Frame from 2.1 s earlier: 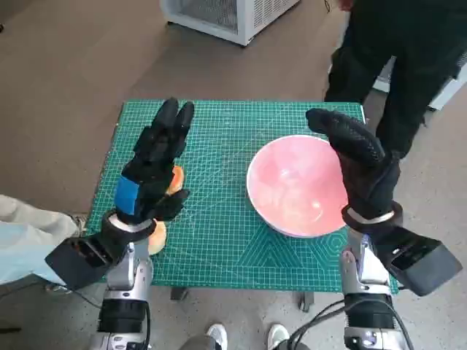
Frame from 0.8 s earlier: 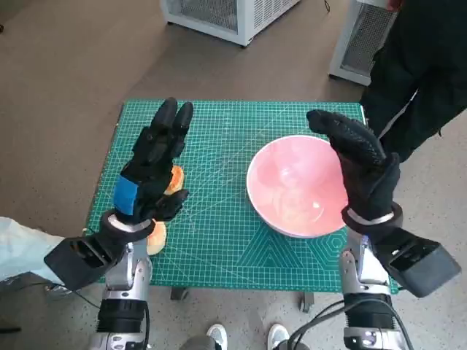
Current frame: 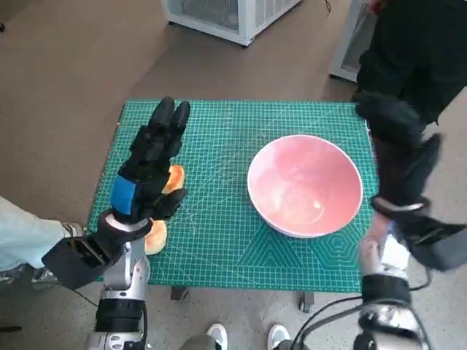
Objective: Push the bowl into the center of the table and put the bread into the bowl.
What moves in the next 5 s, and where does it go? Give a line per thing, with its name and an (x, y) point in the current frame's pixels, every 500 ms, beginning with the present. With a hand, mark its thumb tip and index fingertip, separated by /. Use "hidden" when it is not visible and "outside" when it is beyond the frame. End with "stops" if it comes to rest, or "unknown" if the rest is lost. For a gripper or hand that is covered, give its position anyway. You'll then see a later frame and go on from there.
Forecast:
pink bowl: (304, 187) (304, 187) (304, 187) (291, 182) (278, 178) (258, 176) (239, 177) (236, 178) stops
left robot hand: (184, 192)/(186, 104) (184, 192)/(185, 104) (182, 192)/(182, 106) (176, 195)/(173, 109) (169, 198)/(164, 111) (162, 201)/(154, 114) (160, 202)/(150, 115) (166, 199)/(157, 112) (173, 196)/(164, 109) (172, 191)/(167, 102) (167, 188)/(165, 97)
right robot hand: (438, 136)/(358, 98) (465, 132)/(409, 98) (434, 136)/(390, 121) (408, 134)/(369, 120) (381, 131)/(347, 119) (353, 123)/(321, 114) (340, 109)/(304, 101) (355, 98)/(312, 84) (370, 87)/(319, 68) (379, 103)/(303, 74) (381, 119)/(293, 85)

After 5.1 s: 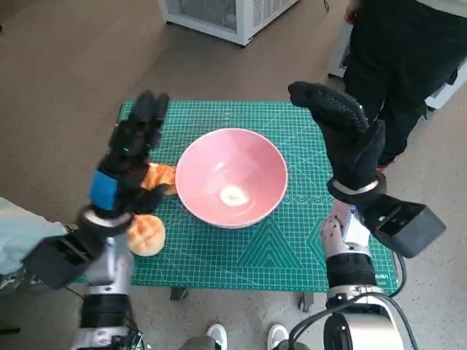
long bread roll: (155, 178) (155, 178) (155, 178) (155, 178) (155, 179) (155, 180) (155, 181) (152, 181) (141, 164) (139, 143) (147, 125)
left robot hand: (166, 187)/(165, 96) (132, 174)/(125, 84) (125, 182)/(134, 112) (136, 183)/(152, 123) (144, 187)/(160, 137) (152, 192)/(167, 151) (159, 196)/(172, 161) (156, 196)/(167, 159) (145, 180)/(159, 145) (141, 160)/(160, 126) (146, 145)/(170, 107)

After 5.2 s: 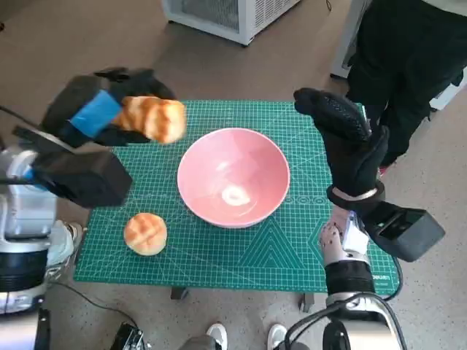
long bread roll: (150, 118) (201, 145) (221, 158) (229, 174) (222, 184) (224, 185) (226, 182) (228, 179) stops
left robot hand: (148, 139)/(174, 99) (194, 162)/(224, 128) (211, 174)/(242, 142) (209, 185)/(248, 133) (192, 187)/(238, 126) (143, 194)/(180, 123) (134, 217)/(168, 150) (125, 241)/(156, 176) (129, 253)/(160, 198) (142, 252)/(170, 206) (146, 249)/(171, 212)
right robot hand: (385, 128)/(297, 93) (385, 129)/(298, 95) (389, 132)/(301, 96) (394, 135)/(306, 97) (390, 136)/(304, 98) (388, 136)/(301, 98) (384, 137)/(298, 100) (379, 137)/(295, 102) stops

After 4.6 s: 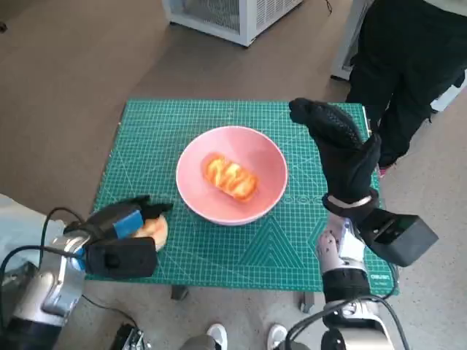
round bread bun: (147, 233) (149, 228) (144, 218) (138, 187) (181, 166) (216, 164) (229, 178) (234, 176) (244, 176) (255, 182) (255, 184)
left robot hand: (144, 252)/(171, 207) (147, 248)/(171, 213) (139, 237)/(166, 203) (130, 206)/(161, 166) (172, 184)/(206, 143) (206, 182)/(242, 145) (219, 194)/(251, 163) (224, 194)/(258, 158) (230, 187)/(260, 130) (223, 174)/(240, 93) (196, 166)/(198, 66)
right robot hand: (377, 136)/(293, 104) (378, 139)/(293, 105) (378, 136)/(294, 104) (377, 138)/(294, 105) (379, 138)/(296, 105) (382, 138)/(298, 104) (389, 141)/(304, 106) (391, 140)/(306, 105) (393, 139)/(307, 104) (396, 137)/(307, 99) (398, 133)/(304, 93)

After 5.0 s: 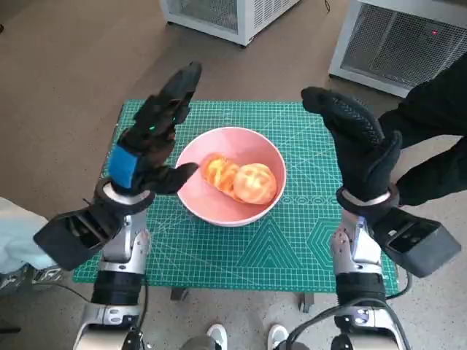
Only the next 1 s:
left robot hand: (196, 166)/(198, 66) (182, 178)/(189, 72) (175, 178)/(177, 74)
right robot hand: (398, 133)/(304, 93) (393, 133)/(298, 91) (396, 129)/(299, 82)

